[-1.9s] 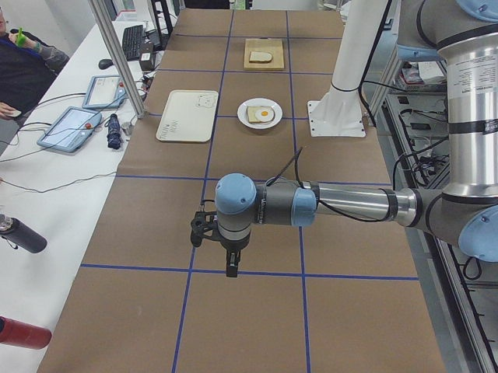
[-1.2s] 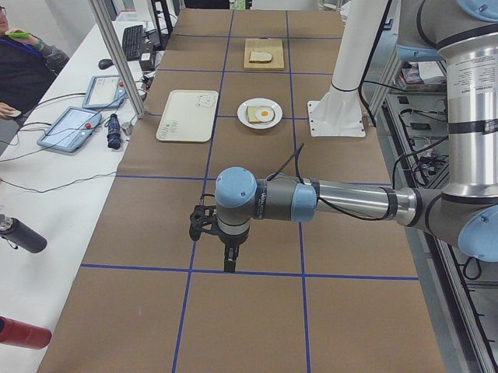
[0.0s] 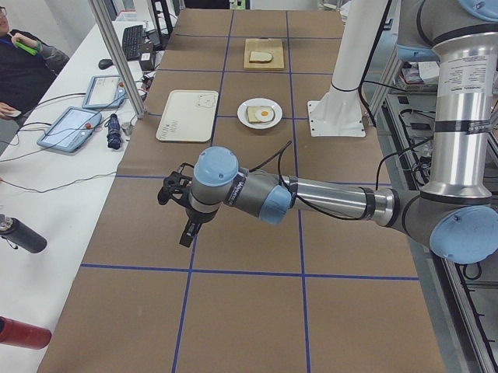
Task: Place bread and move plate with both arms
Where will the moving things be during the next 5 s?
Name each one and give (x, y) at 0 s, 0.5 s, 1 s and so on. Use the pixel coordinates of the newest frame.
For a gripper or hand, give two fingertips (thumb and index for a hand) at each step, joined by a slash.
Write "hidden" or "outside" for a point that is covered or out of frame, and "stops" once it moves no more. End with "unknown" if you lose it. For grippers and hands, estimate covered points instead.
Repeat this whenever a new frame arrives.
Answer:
plain bread slice: (261, 57) (261, 57) (261, 57) (261, 57) (261, 57) (261, 57) (261, 57) (261, 56) (262, 54) (259, 60) (255, 68)
hand on the right: (19, 43)/(12, 41) (18, 41)/(12, 40) (18, 40)/(13, 39) (18, 39)/(13, 38) (17, 38)/(12, 38) (17, 38)/(11, 38) (15, 39)/(9, 38) (14, 39)/(6, 38) (13, 38)/(5, 34) (14, 38)/(6, 36) (15, 40)/(8, 38)
robot's left gripper: (187, 239)/(201, 214) (186, 237)/(200, 212) (188, 240)/(203, 215) (195, 245)/(209, 219) stops
robot's right gripper: (240, 10)/(239, 5) (243, 32)/(244, 28) (249, 47)/(251, 44) (253, 53)/(254, 51) (256, 54)/(256, 51) (256, 55)/(256, 53) (256, 56)/(257, 54) (257, 56)/(257, 55) (258, 53)/(258, 52) (256, 42)/(256, 42) (246, 43)/(246, 44)

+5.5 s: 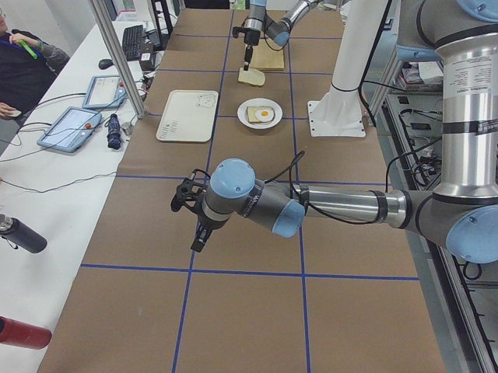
plain bread slice: (251, 77) (255, 90) (260, 104) (261, 111) stops
green-handled reacher stick: (26, 48) (29, 47) (31, 46) (31, 46) (29, 45) (23, 44) (20, 41) stops
hand on the right: (17, 41)/(10, 41) (17, 41)/(10, 40) (17, 40)/(9, 39) (17, 40)/(10, 39) (18, 40)/(11, 39) (16, 38)/(10, 38) (15, 36)/(7, 34) (14, 36)/(5, 32) stops
robot's left gripper: (197, 245)/(210, 219) (197, 245)/(210, 219) (198, 245)/(210, 219) (198, 245)/(211, 218) (198, 244)/(210, 218) (194, 223)/(208, 199) (208, 188)/(217, 166) (227, 168)/(230, 145) (244, 154)/(246, 133) (262, 140)/(263, 121) (268, 130)/(267, 115)
robot's right gripper: (244, 66)/(244, 66) (257, 91)/(257, 91) (257, 101)/(257, 101) (254, 104)/(254, 104) (243, 91)/(243, 91) (223, 62)/(225, 60) (219, 39)/(219, 31) (237, 16)/(234, 9) (253, 7)/outside stops

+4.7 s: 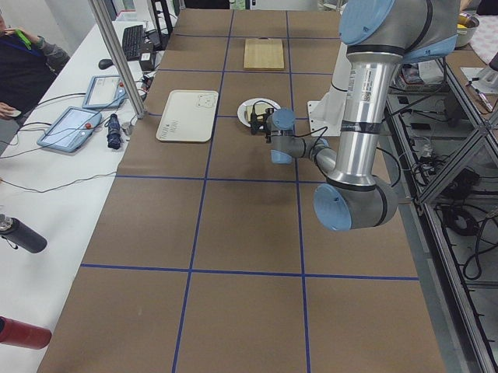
plain bread slice: (259, 112) (259, 112) (259, 111) (259, 110) (259, 109) (259, 109) (259, 109) (259, 108) (260, 106) (241, 103) (216, 100)
white round plate: (259, 113) (259, 113) (259, 113) (259, 112) (259, 111) (259, 111) (259, 110) (259, 110) (260, 108) (243, 105) (219, 101)
bread slice with fried egg: (261, 114) (261, 114) (260, 114) (260, 113) (260, 113) (260, 112) (260, 112) (260, 111) (261, 109) (242, 106) (217, 103)
green-handled reacher stick: (22, 38) (20, 40) (24, 46) (24, 48) (24, 49) (25, 50) stops
hand on the right: (16, 34)/(5, 31) (14, 35)/(4, 30) (16, 37)/(5, 33) (16, 39)/(5, 34) (17, 40)/(6, 35) (18, 40)/(7, 36) (18, 41)/(9, 38) (19, 41)/(11, 39) (20, 42)/(13, 41) stops
robot's left gripper: (267, 135)/(266, 117) (268, 127)/(267, 117) (267, 128)/(267, 120) (266, 128)/(266, 121) (265, 126)/(265, 122) (265, 127)/(265, 123) (265, 127)/(265, 123) (265, 124)/(265, 122) (266, 120)/(266, 119) (264, 114)/(264, 114) (244, 108)/(243, 107)

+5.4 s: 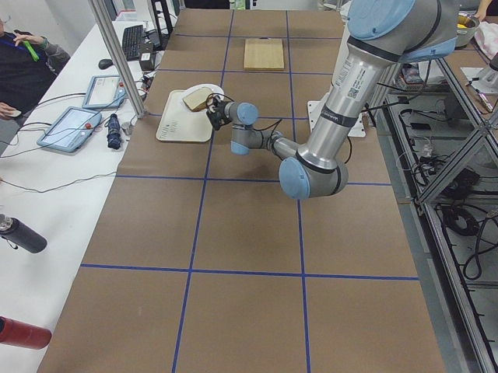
plain bread slice: (198, 98) (184, 105) (180, 108) (182, 109) stops
white round plate: (202, 98) (186, 107) (181, 111) (184, 111) stops
bread slice with fried egg: (199, 101) (185, 108) (181, 111) stops
green-handled reacher stick: (30, 49) (24, 50) (19, 46) (15, 41) (19, 38) (27, 36) (29, 36) (23, 37) stops
hand on the left: (15, 109)/(18, 113) (15, 109)/(18, 113) (17, 88)/(21, 92) (19, 54)/(26, 58) (26, 64)/(31, 68) (30, 68)/(36, 73) (32, 69)/(38, 75) (34, 71)/(37, 78) (37, 71)/(39, 78) (38, 74)/(40, 80) (38, 78)/(41, 83)
hand on the right: (22, 40)/(15, 41) (18, 40)/(11, 41) (17, 41)/(9, 43) (16, 43)/(9, 47) (20, 45)/(13, 47) (27, 47)/(20, 50) (31, 53)/(24, 56) (30, 61)/(23, 63) (29, 61)/(23, 62) (30, 63)/(25, 65) (33, 66)/(28, 70)
robot's left gripper: (218, 108)/(217, 107) (200, 114)/(200, 113) (198, 113)/(197, 113) (204, 115)/(199, 107) (212, 116)/(205, 99) (223, 125)/(224, 108) (219, 138)/(227, 125) (198, 178)/(213, 164) (195, 230)/(211, 210) (215, 264)/(225, 237) (220, 267)/(228, 239)

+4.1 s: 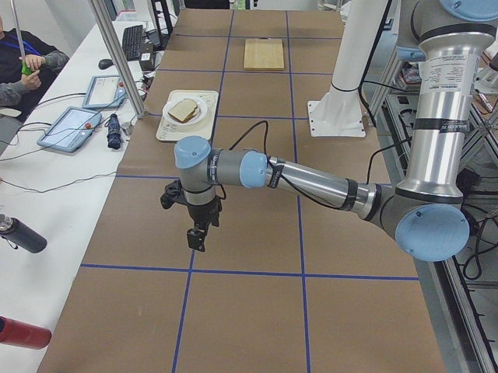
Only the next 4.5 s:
hand on the right: (29, 61)/(23, 62) (31, 64)/(26, 67) (33, 66)/(29, 71) (34, 65)/(30, 71) (33, 61)/(28, 66) (31, 57)/(25, 62) (27, 55)/(20, 57) (24, 53)/(14, 53) (27, 54)/(18, 53) (31, 55)/(22, 54)
robot's left gripper: (200, 244)/(214, 222) (218, 265)/(227, 238) (220, 267)/(228, 239) (223, 263)/(231, 235) (225, 261)/(233, 234) (228, 262)/(236, 235) stops

